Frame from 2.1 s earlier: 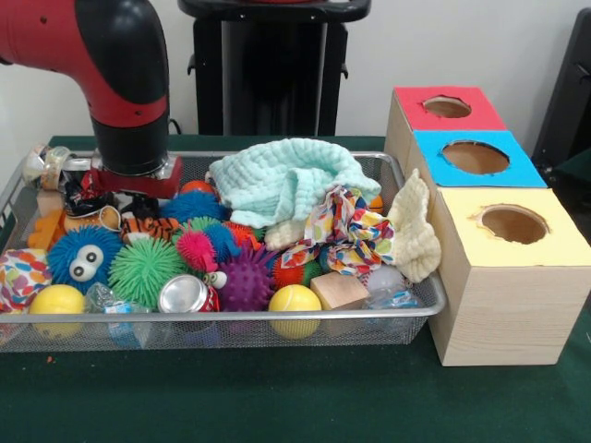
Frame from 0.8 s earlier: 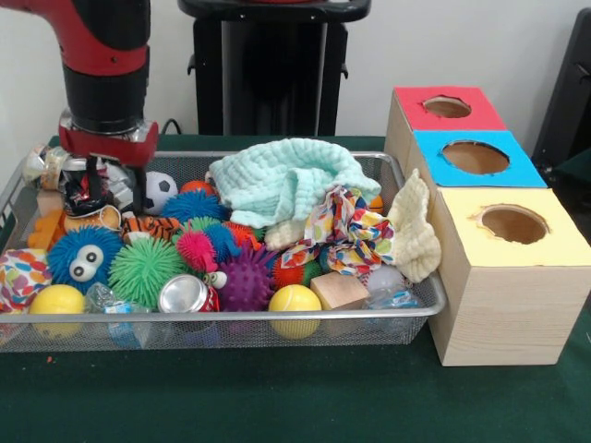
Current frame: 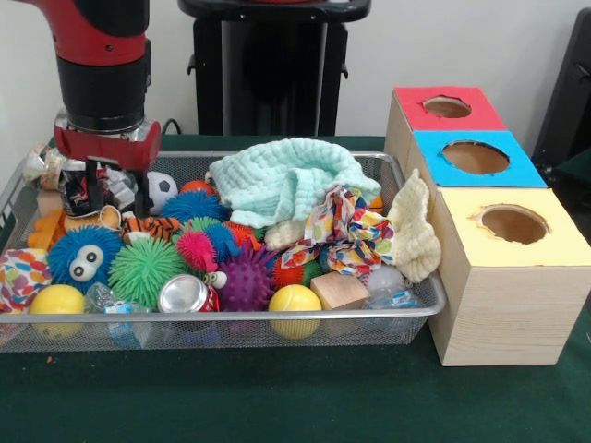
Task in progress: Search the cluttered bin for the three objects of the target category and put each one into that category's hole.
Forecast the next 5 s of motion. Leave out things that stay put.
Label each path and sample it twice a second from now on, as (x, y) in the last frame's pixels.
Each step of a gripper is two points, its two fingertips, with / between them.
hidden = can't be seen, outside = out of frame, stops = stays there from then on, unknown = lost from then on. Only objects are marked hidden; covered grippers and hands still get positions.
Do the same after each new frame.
orange striped tiger plush toy: (151, 232) (151, 232) (151, 232) (151, 232) (151, 232) (151, 232) (151, 232) (151, 232) (149, 231) (148, 230) (150, 186)
gripper: (130, 215)/(96, 210) (147, 228)/(112, 223) (134, 229)/(134, 229) (139, 226)/(139, 226) (154, 219)/(119, 214) (147, 216)/(112, 210) (151, 220)/(117, 215) (163, 224)/(131, 219) (145, 226)/(145, 226) (144, 227)/(144, 227) (137, 195)/(137, 195)

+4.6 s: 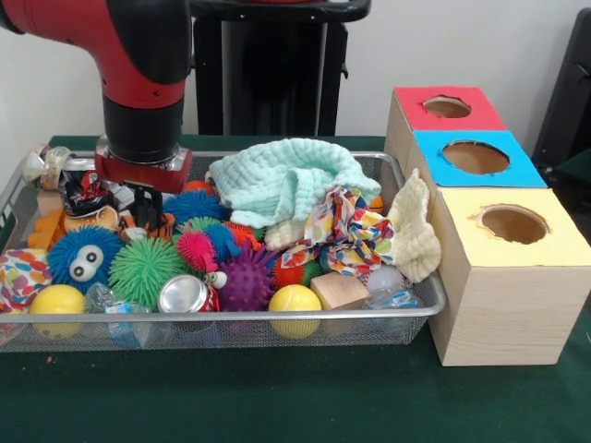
orange striped tiger plush toy: (148, 230) (151, 175) (180, 128) (258, 98) (343, 78) (388, 56) (392, 72) (409, 88) (413, 85) (417, 84) (426, 86)
gripper: (142, 226)/(142, 226) (139, 177)/(139, 177) (170, 102)/(170, 102) (240, 86)/(240, 86) (352, 61)/(352, 61) (388, 42)/(388, 42) (393, 61)/(393, 61) (418, 81)/(418, 81) (427, 80)/(427, 80) (423, 79)/(423, 79) (442, 87)/(442, 87)

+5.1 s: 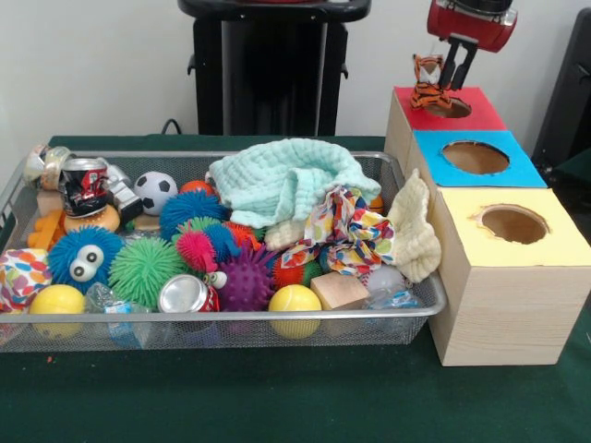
orange striped tiger plush toy: (429, 86) (453, 94) (448, 100) (448, 102) (448, 102) (443, 101) (446, 101) stops
gripper: (447, 87)/(447, 87) (465, 83)/(465, 83) (472, 90)/(457, 86) (475, 96)/(447, 87) (473, 97)/(445, 88) (448, 89)/(448, 89) (441, 89)/(441, 89) (408, 124)/(408, 124) (409, 125)/(409, 125) (410, 123)/(410, 123) (422, 100)/(422, 100)

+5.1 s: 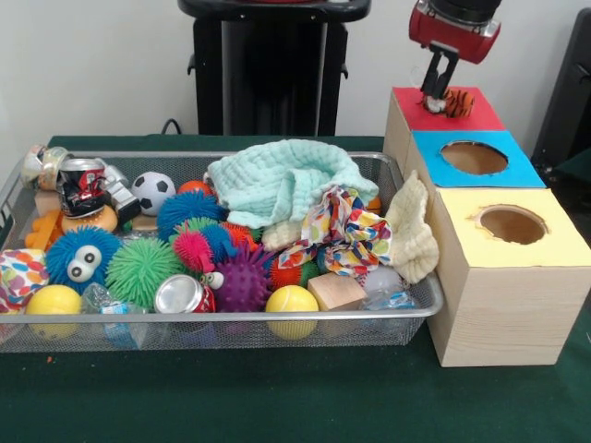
gripper: (434, 88)/(434, 88) (442, 84)/(442, 84) (426, 101)/(426, 101) (425, 113)/(425, 113) (426, 112)/(426, 112) (442, 86)/(442, 86) (448, 36)/(448, 36) (423, 44)/(423, 44) (328, 92)/(328, 92) (224, 105)/(224, 105) (137, 135)/(137, 135)

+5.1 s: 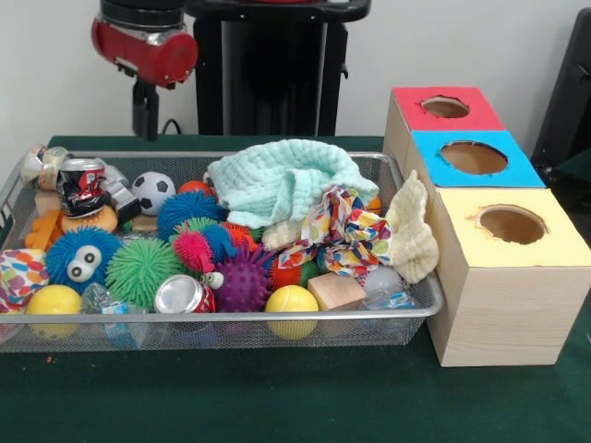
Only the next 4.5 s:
gripper: (137, 135)/(137, 135) (129, 161)/(129, 161) (146, 172)/(146, 172) (140, 172)/(140, 172) (147, 175)/(147, 175) (151, 176)/(151, 176) (150, 174)/(150, 174) (127, 174)/(127, 174) (77, 194)/(77, 194) outside

